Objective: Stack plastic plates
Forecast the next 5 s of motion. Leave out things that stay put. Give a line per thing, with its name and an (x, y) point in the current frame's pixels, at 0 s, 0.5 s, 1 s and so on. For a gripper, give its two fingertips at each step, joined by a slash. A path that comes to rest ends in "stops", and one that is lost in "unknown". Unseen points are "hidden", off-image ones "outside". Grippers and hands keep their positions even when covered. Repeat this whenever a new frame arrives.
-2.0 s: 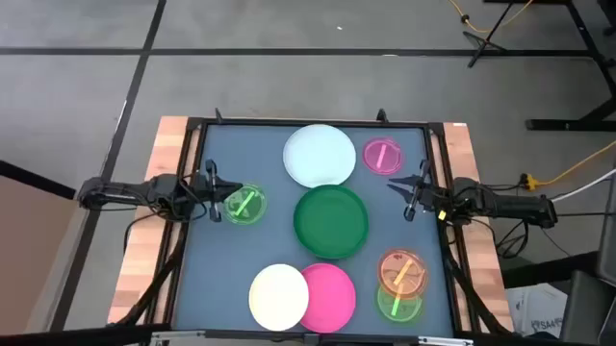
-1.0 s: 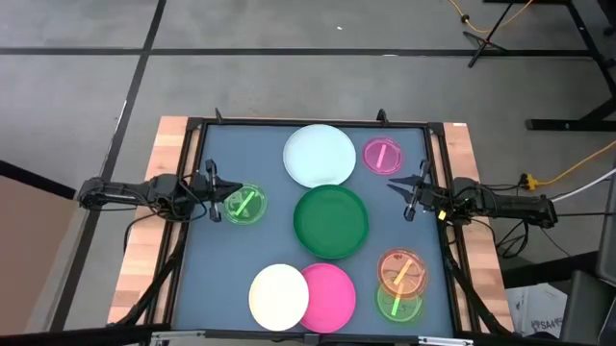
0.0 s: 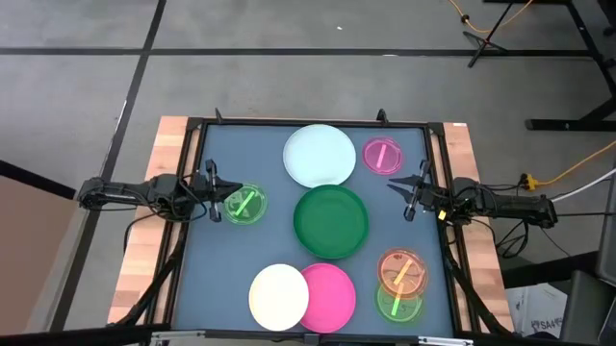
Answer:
robot's right gripper: (388, 184)/(389, 180) (387, 188)/(390, 177) (387, 194)/(390, 178) (391, 189)/(394, 173) (382, 179)/(387, 163) (364, 182)/(367, 167) (353, 183)/(355, 168) (351, 179)/(353, 165) (352, 184)/(354, 172) (352, 189)/(353, 177) (352, 197)/(353, 185)

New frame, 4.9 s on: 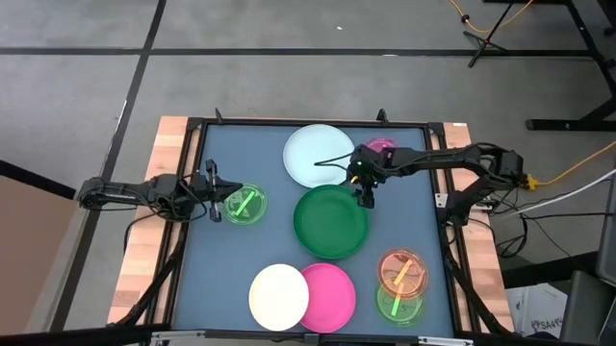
dark green plate: (331, 222) (333, 221) (335, 221) (337, 221) (344, 224) (343, 221) (339, 217) (326, 187) (326, 156) (324, 152) (322, 152)
robot's right gripper: (352, 196)/(353, 184) (352, 198)/(353, 186) (352, 197)/(353, 187) (352, 195)/(353, 190) (352, 193)/(352, 192) (350, 192)/(350, 192) (336, 179)/(336, 179) (331, 149)/(331, 149) (339, 122)/(339, 122) stops

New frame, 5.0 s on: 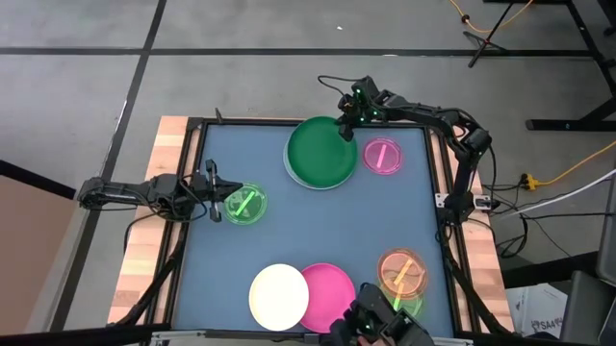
robot's right gripper: (336, 122)/(336, 122) (336, 122)/(336, 122) (340, 119)/(340, 119) (336, 127)/(336, 127) (336, 125)/(336, 124) (335, 127)/(338, 123) (336, 126)/(338, 122) (339, 131)/(340, 126) (329, 182)/(328, 176) (330, 222)/(326, 216) (331, 233)/(327, 222)

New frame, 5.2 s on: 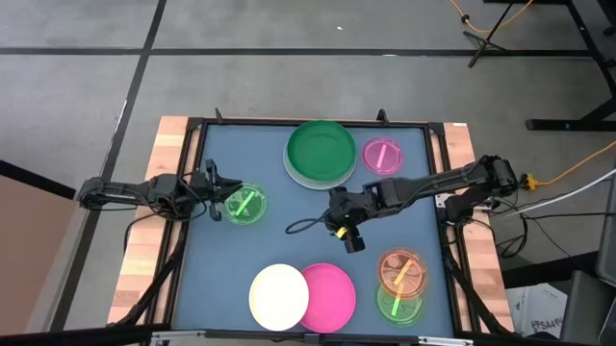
bright pink plate: (325, 298) (325, 298) (325, 298) (325, 298) (325, 298) (325, 298) (326, 298) (326, 297) (326, 297) (331, 295) (338, 292)
robot's right gripper: (331, 234)/(327, 221) (328, 248)/(325, 236) (328, 269)/(324, 257) (327, 269)/(323, 257) (327, 272)/(323, 260) (328, 272)/(323, 261) (327, 272)/(323, 261) (326, 269)/(323, 261) (327, 269)/(324, 262) (326, 266)/(325, 262) (326, 262)/(326, 262)

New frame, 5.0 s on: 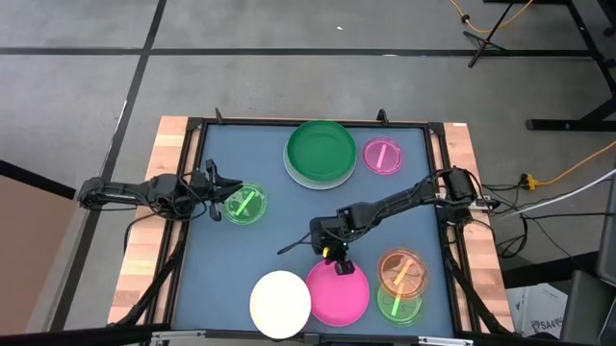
bright pink plate: (338, 292) (330, 267) (322, 243) (315, 215) (313, 176) (313, 151) (316, 150) (320, 148) stops
cream plate: (280, 305) (276, 297) (273, 290) (269, 284) stops
robot's right gripper: (326, 262)/(326, 262) (321, 244)/(321, 244) (317, 214)/(317, 214) (310, 191)/(310, 191) (309, 147)/(309, 147) (325, 113)/(325, 113) (329, 117)/(329, 117) (327, 126)/(327, 126) (329, 124)/(329, 124) stops

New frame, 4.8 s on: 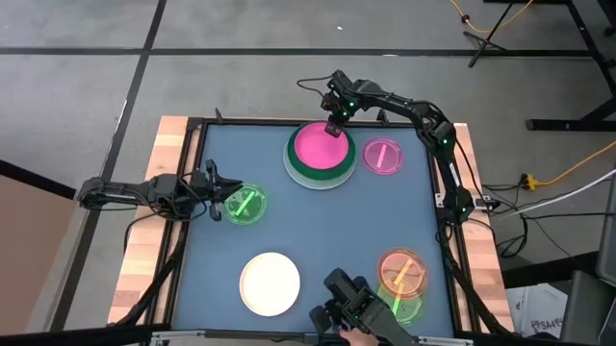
robot's left gripper: (242, 183)/(243, 186) (242, 183)/(243, 186) (241, 182)/(241, 185) (238, 180)/(238, 182) (242, 173)/(241, 181) (275, 205)/(274, 214) (286, 238)/(286, 248) (270, 245)/(271, 254) (260, 252)/(262, 261) (257, 258)/(260, 266) (263, 260)/(264, 262)
robot's right gripper: (330, 124)/(331, 121) (331, 123)/(333, 119) (331, 129)/(331, 124) (326, 158)/(325, 152) (355, 193)/(354, 186) (366, 204)/(365, 198) (366, 209)/(365, 202) stops

